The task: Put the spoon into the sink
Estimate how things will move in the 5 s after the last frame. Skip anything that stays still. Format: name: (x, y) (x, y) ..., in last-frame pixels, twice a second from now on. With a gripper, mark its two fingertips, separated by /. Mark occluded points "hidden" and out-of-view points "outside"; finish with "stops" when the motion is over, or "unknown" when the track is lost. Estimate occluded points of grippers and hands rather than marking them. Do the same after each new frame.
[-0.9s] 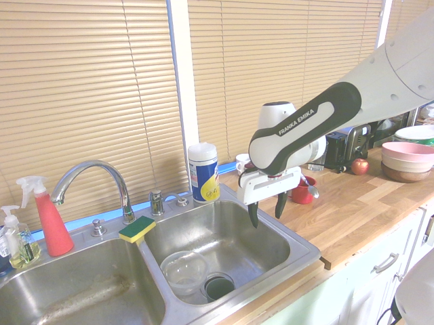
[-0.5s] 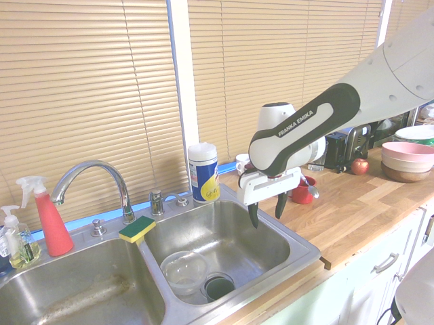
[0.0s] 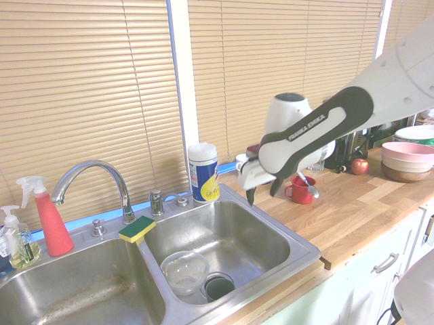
metal spoon: (307, 184) (307, 184) (307, 184) (307, 184) (307, 184) (307, 184) (309, 184) (307, 183) (289, 174) (267, 173) (231, 212)
robot gripper: (251, 205)/(271, 196) (265, 172)/(285, 165) (280, 153)/(298, 152) (283, 162)/(301, 160) (287, 171)/(303, 169) (290, 176)/(303, 174) (292, 177)/(300, 176) (289, 175)/(295, 174) (271, 165)/(276, 163) (247, 163)/(252, 161) (209, 205)/(213, 202)

